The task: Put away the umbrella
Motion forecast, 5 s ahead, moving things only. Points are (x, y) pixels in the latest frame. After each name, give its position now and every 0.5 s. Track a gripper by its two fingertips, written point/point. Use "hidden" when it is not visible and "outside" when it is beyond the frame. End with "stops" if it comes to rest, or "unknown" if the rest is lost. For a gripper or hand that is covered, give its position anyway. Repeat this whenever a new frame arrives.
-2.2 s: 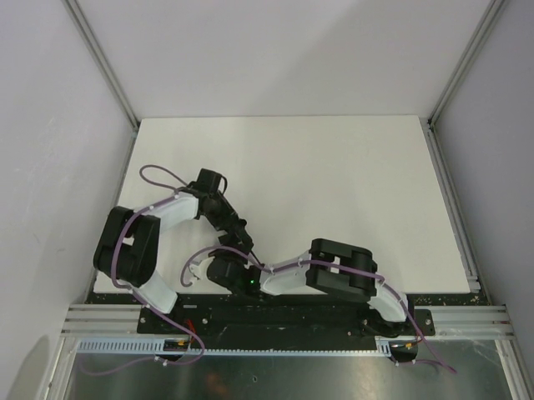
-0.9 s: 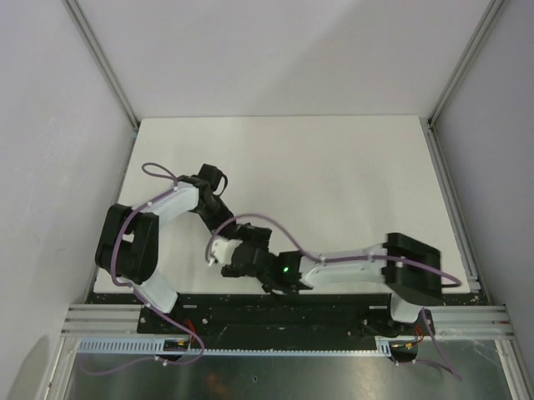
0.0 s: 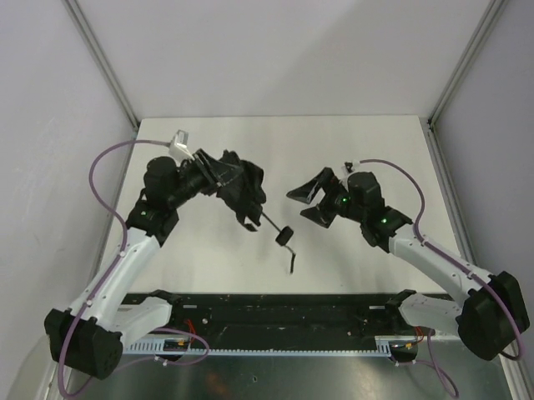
black folding umbrella: (245, 193) (250, 159) (252, 144) (252, 141) (252, 140) (258, 164) (264, 195) (260, 215) (249, 241) (241, 259) (240, 259)
robot's left gripper: (236, 173)/(241, 169) (241, 128)/(243, 125) (243, 119)/(243, 116) (243, 118)/(243, 115) (243, 117)/(243, 114) (246, 129)/(245, 125) (262, 179)/(263, 173) (251, 200)/(255, 194) (240, 226)/(246, 219) (230, 247)/(238, 241) (228, 249)/(236, 243)
robot's right gripper: (288, 195)/(300, 212) (276, 181)/(274, 206) (266, 193)/(263, 212) (268, 193)/(264, 205) (264, 194)/(262, 201) (278, 176)/(278, 176) (258, 165)/(258, 165) (265, 171)/(265, 171) (240, 222)/(240, 222) (233, 246)/(233, 246) (227, 255)/(227, 255)

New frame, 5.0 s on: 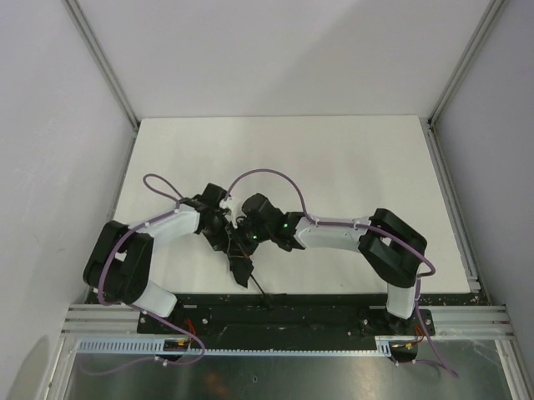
black folding umbrella: (239, 259) (240, 253) (240, 248) (240, 245) (240, 243) (242, 240) (221, 223) (223, 193) (232, 219) (257, 230) (266, 233)
robot's left gripper: (228, 249)/(236, 243) (231, 243)/(238, 237) (234, 236)/(240, 230) (234, 234)/(241, 228) (234, 232)/(241, 226) (238, 230)/(245, 224) (214, 205)/(223, 201) (215, 170)/(226, 170) (223, 205)/(232, 204) (263, 215)/(267, 219) (266, 218)/(267, 223)
robot's right gripper: (227, 255)/(227, 255) (229, 250)/(229, 250) (230, 245)/(230, 245) (226, 244)/(227, 242) (222, 248)/(223, 247) (231, 256)/(234, 252) (235, 234)/(249, 213) (293, 215)/(310, 204) (294, 218)/(310, 206) (266, 253)/(275, 238) (256, 251)/(256, 248)

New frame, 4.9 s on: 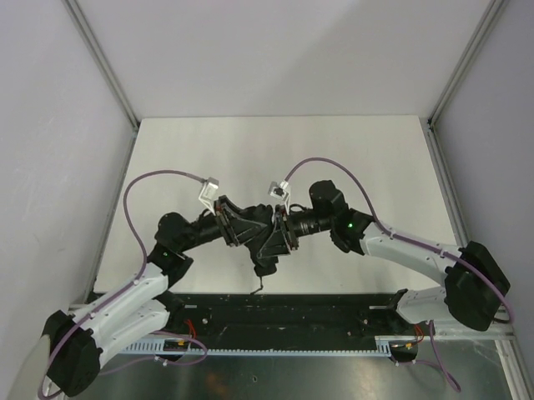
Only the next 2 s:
black folding umbrella: (262, 238) (296, 194) (323, 170) (334, 172) (335, 173)
robot's left gripper: (267, 220)/(269, 225) (223, 193)/(232, 199) (235, 216)/(243, 217) (238, 213)/(243, 222) (233, 200)/(238, 210)
robot's right gripper: (257, 252)/(258, 248) (280, 209)/(283, 208) (315, 170)/(317, 173) (330, 177)/(343, 186) (333, 178)/(363, 178)

